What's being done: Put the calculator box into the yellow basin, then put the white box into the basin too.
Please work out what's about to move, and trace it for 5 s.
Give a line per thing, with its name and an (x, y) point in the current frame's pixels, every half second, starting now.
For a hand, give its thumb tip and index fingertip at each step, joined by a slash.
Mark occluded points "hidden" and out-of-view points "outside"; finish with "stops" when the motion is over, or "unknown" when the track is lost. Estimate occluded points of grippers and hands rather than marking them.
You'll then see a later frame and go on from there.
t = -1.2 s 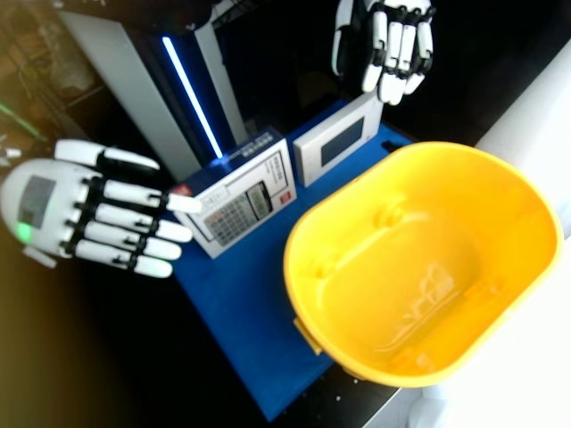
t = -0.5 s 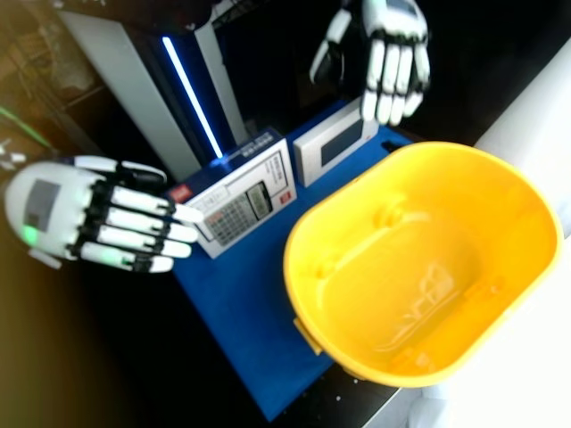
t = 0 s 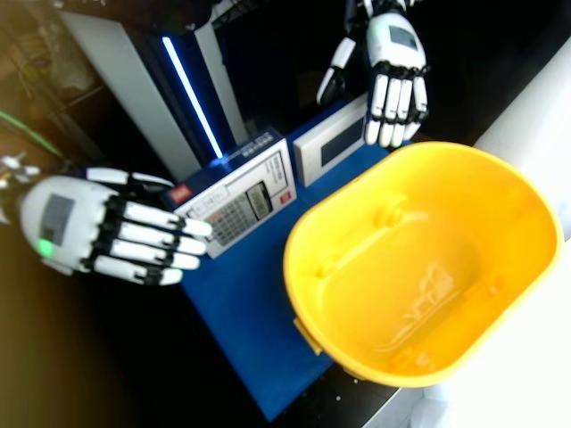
calculator box: (233, 192) (233, 192) (232, 190) (228, 183) (226, 181) (226, 184) (226, 186) (225, 185) (218, 171) (195, 132) (161, 132)
white box: (339, 139) (339, 139) (342, 139) (337, 87) (359, 33) (394, 69) (419, 153) (422, 219) (405, 283) stops
left robot hand: (173, 187)/(211, 229) (173, 196)/(229, 239) (174, 203)/(227, 237) (169, 197)/(220, 227) (166, 194)/(219, 223) (167, 196)/(219, 225) (167, 198)/(218, 227) (165, 196)/(218, 225) (150, 181)/(207, 208) (107, 141)/(175, 167) (48, 144)/(112, 173)
right robot hand: (321, 103)/(370, 143) (326, 113)/(366, 155) (341, 116)/(362, 146) (346, 68)/(357, 97) (372, 18)/(386, 36) (405, 43)/(426, 65) (426, 112)/(464, 152) (420, 158)/(519, 204) (412, 151)/(559, 191) (433, 157)/(547, 203) (428, 167)/(532, 213)

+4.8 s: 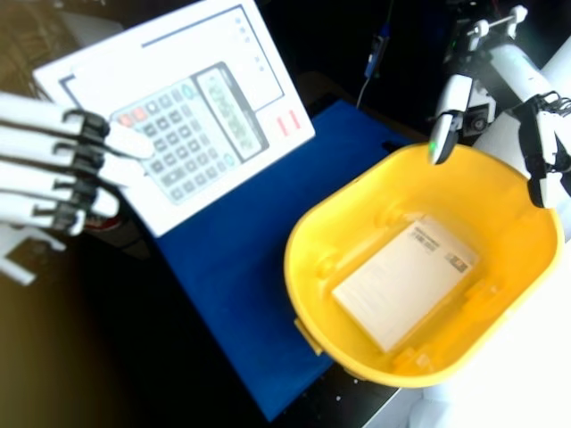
calculator box: (178, 111) (134, 162) (180, 219) (358, 213) (375, 218) (389, 217) (403, 214) (389, 230) (375, 247) (385, 259) (396, 270)
left robot hand: (80, 120)/(152, 148) (0, 180)/(54, 210) (51, 243)/(102, 279) (260, 234)/(332, 271) (288, 239)/(358, 274) (312, 239)/(380, 271) (335, 236)/(398, 263) (339, 228)/(434, 258) (344, 219)/(470, 253) (307, 207)/(405, 258) (271, 195)/(340, 263)
right robot hand: (435, 162)/(542, 206) (416, 173)/(517, 223) (419, 172)/(517, 223) (449, 130)/(542, 170) (430, 73)/(556, 63) (426, 36)/(563, 13) (431, 12)/(567, 0) (431, 8)/(567, 0) (431, 4)/(567, 0) outside outside

